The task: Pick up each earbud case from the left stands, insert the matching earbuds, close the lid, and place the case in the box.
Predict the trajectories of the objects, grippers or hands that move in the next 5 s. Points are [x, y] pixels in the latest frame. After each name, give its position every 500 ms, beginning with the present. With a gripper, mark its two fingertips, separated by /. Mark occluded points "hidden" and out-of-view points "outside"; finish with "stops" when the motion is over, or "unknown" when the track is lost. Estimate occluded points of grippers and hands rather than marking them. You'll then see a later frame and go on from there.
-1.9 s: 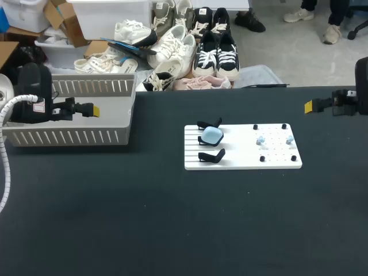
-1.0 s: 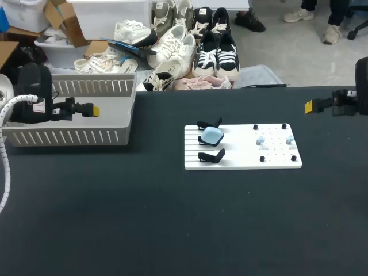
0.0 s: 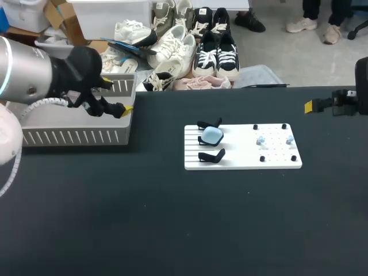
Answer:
robot's left gripper: [112, 86]/[129, 110] [143, 89]/[149, 122] [168, 94]/[170, 124] [188, 101]/[191, 129] [195, 112]/[199, 138] [197, 119]/[200, 143] [202, 122]/[206, 144] [205, 121]/[208, 143] [204, 124]/[208, 146] [206, 127]/[209, 148] [206, 129]/[209, 145]

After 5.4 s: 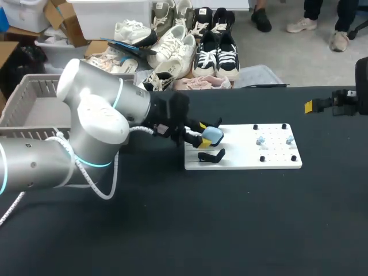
light blue earbud case: [212, 135] [212, 135] [212, 134] [212, 128] [213, 120] [231, 113] [245, 108] [246, 110] [246, 111] [245, 110] [243, 107]
robot's left gripper: [207, 132]/[209, 143] [208, 133]/[210, 142] [208, 134]/[209, 141] [208, 128]/[209, 135] [210, 119]/[211, 126] [229, 107]/[231, 114] [241, 107]/[243, 115] [241, 109]/[243, 117] [242, 112]/[243, 120] [240, 108]/[242, 116] [241, 101]/[243, 109]
robot's right gripper: [307, 109]/[333, 111] [307, 109]/[333, 111] [307, 109]/[333, 111] [307, 109]/[333, 111] [302, 110]/[327, 111] [270, 116]/[294, 112] [252, 118]/[275, 113] [253, 116]/[273, 112] [254, 114]/[273, 111] [264, 110]/[283, 107] [277, 118]/[299, 115]

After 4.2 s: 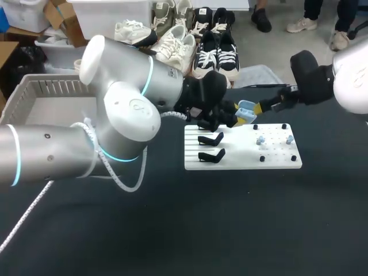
light blue earbud case: [246, 112] [244, 109] [243, 106] [239, 112] [237, 119] stops
robot's left gripper: [241, 114]/[243, 122] [241, 104]/[242, 112] [241, 103]/[242, 110] [237, 113]/[239, 121] [234, 121]/[236, 129] stops
robot's right gripper: [255, 111]/[274, 108] [270, 115]/[290, 111] [280, 120]/[302, 117] [282, 124]/[305, 121] [283, 123]/[306, 120] [286, 128]/[309, 122] [287, 134]/[311, 120] [287, 145]/[309, 129] [285, 145]/[305, 129] [286, 143]/[299, 135] [286, 144]/[299, 137]

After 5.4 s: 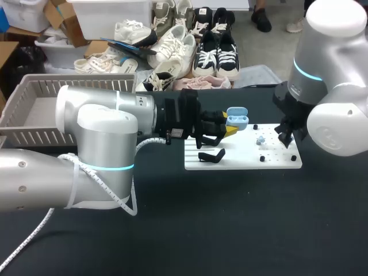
light blue earbud: [290, 139] [290, 139] [290, 139] [290, 139] [290, 139] hidden hidden hidden hidden hidden [290, 125]
robot's right gripper: [287, 144]/[299, 138] [287, 143]/[299, 137] [287, 142]/[297, 137] [286, 143]/[296, 139] [288, 142]/[296, 139] [290, 141]/[294, 139] [285, 134]/[290, 132] [289, 135]/[293, 133] [289, 135]/[293, 133] [298, 137]/[304, 137] [294, 135]/[301, 137]

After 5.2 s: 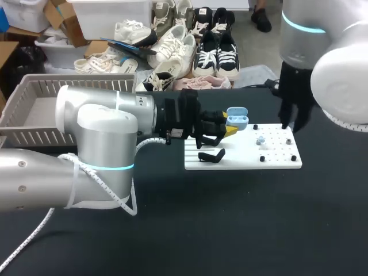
light blue earbud: [290, 125] [256, 107] [241, 108] [239, 109] [240, 114] [239, 116] [240, 115] stops
robot's right gripper: [289, 127]/[295, 130] [254, 108]/[260, 111] [241, 108]/[246, 111] [238, 109]/[243, 112] [240, 114]/[245, 117] [238, 116]/[243, 119] [239, 116]/[244, 119] [239, 116]/[244, 119] [239, 113]/[244, 116] stops

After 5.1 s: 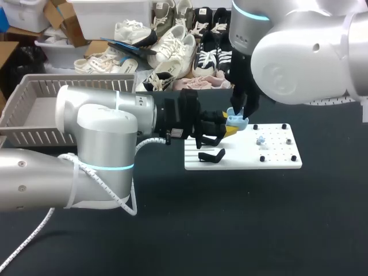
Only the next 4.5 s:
robot's right gripper: [241, 115]/[245, 118] [240, 115]/[245, 118] [240, 115]/[245, 118] [240, 117]/[245, 120] [240, 118]/[245, 121] [238, 117]/[247, 122] [253, 121]/[264, 125] [267, 137]/[280, 141] [263, 141]/[275, 144] [261, 137]/[271, 141]

